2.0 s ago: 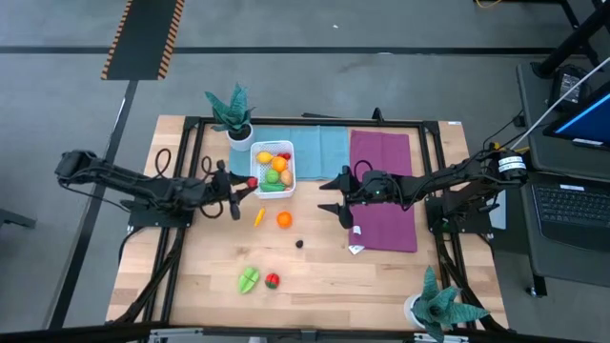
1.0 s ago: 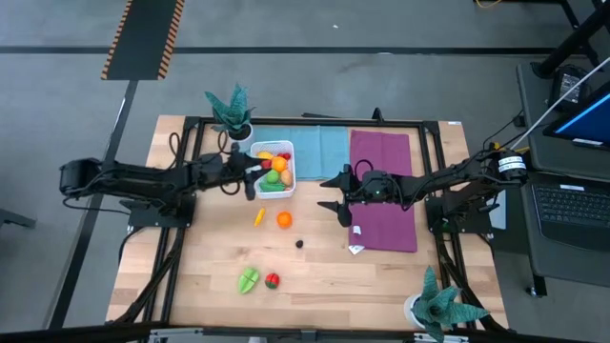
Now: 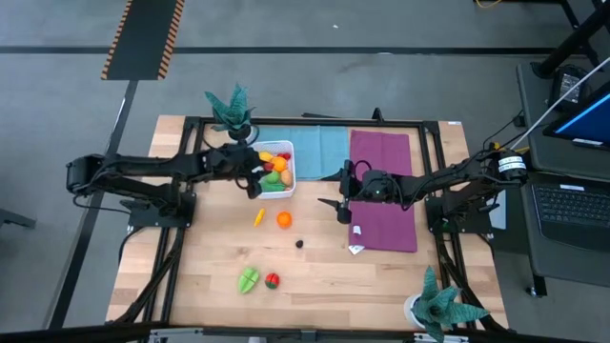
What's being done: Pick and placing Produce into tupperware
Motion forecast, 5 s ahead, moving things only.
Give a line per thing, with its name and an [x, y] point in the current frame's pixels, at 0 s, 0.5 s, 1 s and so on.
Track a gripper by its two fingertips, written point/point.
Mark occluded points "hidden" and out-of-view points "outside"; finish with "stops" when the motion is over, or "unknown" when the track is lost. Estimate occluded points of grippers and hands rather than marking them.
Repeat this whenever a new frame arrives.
small red strawberry: [268, 167] hidden [269, 178] [269, 178] hidden [265, 181] stops
robot's left gripper: [269, 165]/[271, 171] [268, 169]/[269, 176] [268, 177]/[269, 183] [268, 177]/[269, 184] [269, 175]/[270, 185] [269, 170]/[271, 182] [255, 184]/[257, 197] [253, 218]/[250, 231] [247, 234]/[242, 246] stops
robot's right gripper: [318, 199]/[321, 180] [318, 199]/[321, 181] [318, 199]/[321, 181] [318, 199]/[321, 181] [318, 199]/[321, 181] [318, 199]/[321, 181] [318, 212]/[318, 193] [320, 227]/[319, 207] [319, 231]/[319, 211] [306, 246]/[305, 226] [304, 251]/[304, 233]

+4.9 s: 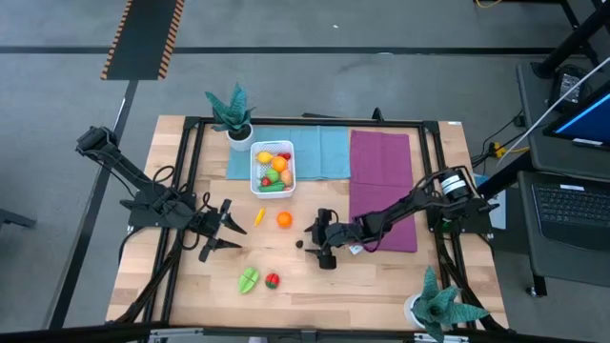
dark blackberry: [299, 244] [299, 244] [299, 244] [299, 244] [299, 242] [297, 230] [295, 220] [293, 211] [291, 200] [289, 188] [285, 181]
robot's left gripper: [247, 235]/[242, 247] [247, 235]/[242, 246] [247, 235]/[242, 246] [247, 235]/[242, 246] [247, 235]/[242, 246] [248, 232]/[244, 244] [253, 207]/[253, 217] [256, 199]/[257, 208] stops
robot's right gripper: [305, 250]/[304, 232] [298, 256]/[297, 238] [299, 255]/[299, 237] [300, 252]/[299, 239] [300, 249]/[299, 241] [297, 242]/[296, 235] [291, 221]/[291, 213] [290, 217]/[289, 209] [287, 204]/[287, 196] [285, 192]/[287, 185] [281, 183]/[283, 176]

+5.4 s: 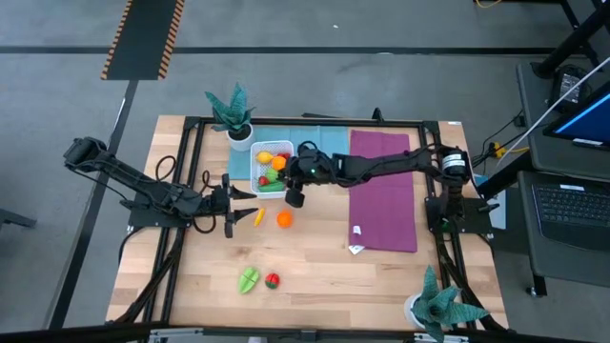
robot's left gripper: [257, 197]/[259, 208] [257, 197]/[259, 208] [257, 197]/[259, 208] [257, 197]/[259, 208] [257, 197]/[258, 209] [258, 197]/[259, 209] [258, 203]/[260, 214] [257, 212]/[262, 221] [258, 215]/[264, 223] [257, 215]/[263, 222] [257, 216]/[257, 216]
robot's right gripper: [278, 179]/[279, 172] [279, 176]/[280, 170] [278, 182]/[279, 176] [279, 184]/[281, 176] [278, 184]/[280, 172] [292, 181]/[294, 169] [307, 186]/[309, 173] stops

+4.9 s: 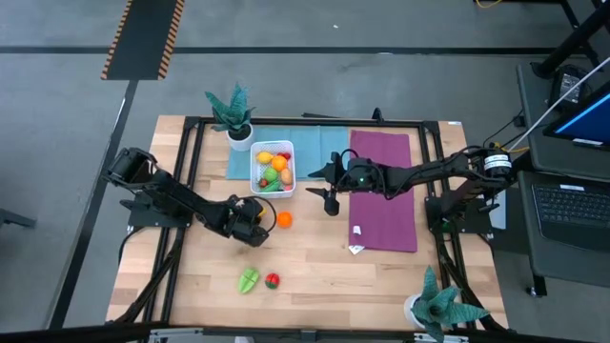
slim yellow corn: [259, 216] [253, 205] [256, 204] [257, 203] [259, 197] [263, 184] [268, 172] [271, 171] [273, 172] [275, 174] [276, 177]
robot's left gripper: [257, 216]/[258, 216] [251, 209]/[251, 209] [254, 203]/[254, 203] [259, 214]/[259, 214] [258, 190]/[258, 190] [260, 178]/[260, 178] [270, 172]/[270, 172] [273, 174]/[273, 174] [273, 173]/[273, 173] [274, 179]/[274, 179] [277, 175]/[278, 179]
robot's right gripper: [306, 189]/[308, 177] [306, 189]/[308, 177] [307, 190]/[309, 177] [306, 189]/[308, 176] [306, 189]/[307, 176] [305, 185]/[307, 173] [310, 173]/[313, 160] [327, 175]/[330, 163] stops

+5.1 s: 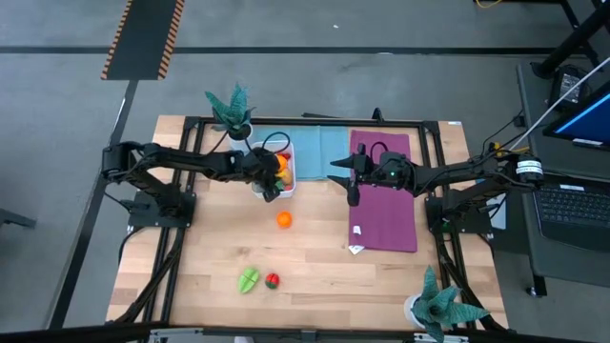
robot's left gripper: [278, 174]/[281, 178] [274, 168]/[276, 176] [267, 169]/[270, 178] [264, 166]/[269, 182] [265, 167]/[269, 186] [267, 166]/[272, 185] [264, 164]/[271, 187] [265, 180]/[268, 204] [249, 217]/[253, 244] [241, 243]/[249, 268] [234, 266]/[250, 288]
robot's right gripper: [328, 176]/[330, 164] [328, 176]/[330, 164] [327, 176]/[330, 163] [327, 176]/[330, 163] [327, 176]/[330, 163] [328, 176]/[330, 164] [328, 176]/[330, 165] [328, 177]/[330, 165] [327, 182]/[329, 170] [327, 193]/[328, 180] [327, 205]/[327, 192]

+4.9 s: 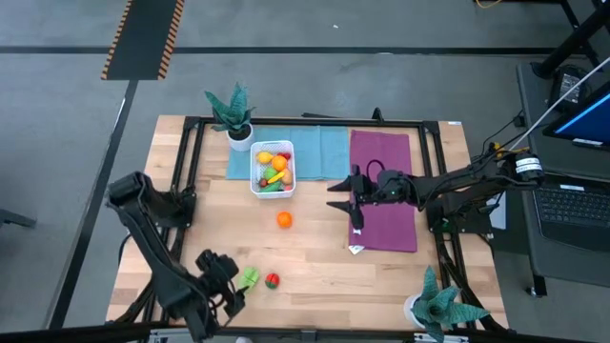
light green cabbage: [248, 280] [248, 280] [248, 280] [248, 280] [248, 280] [249, 280] [250, 280] [251, 279] [247, 273] [239, 261] [239, 259]
robot's left gripper: [233, 263]/[248, 285] [237, 271]/[255, 290] [239, 270]/[257, 289] [241, 270]/[258, 288] [239, 265]/[256, 282] [242, 266]/[258, 282] [244, 267]/[257, 280] [247, 273]/[256, 282] [241, 264]/[250, 275] [239, 252]/[247, 263] [246, 249]/[252, 263]
robot's right gripper: [327, 203]/[327, 190] [327, 210]/[327, 197] [327, 210]/[327, 197] [328, 210]/[327, 197] [328, 210]/[327, 198] [328, 215]/[328, 202] stops

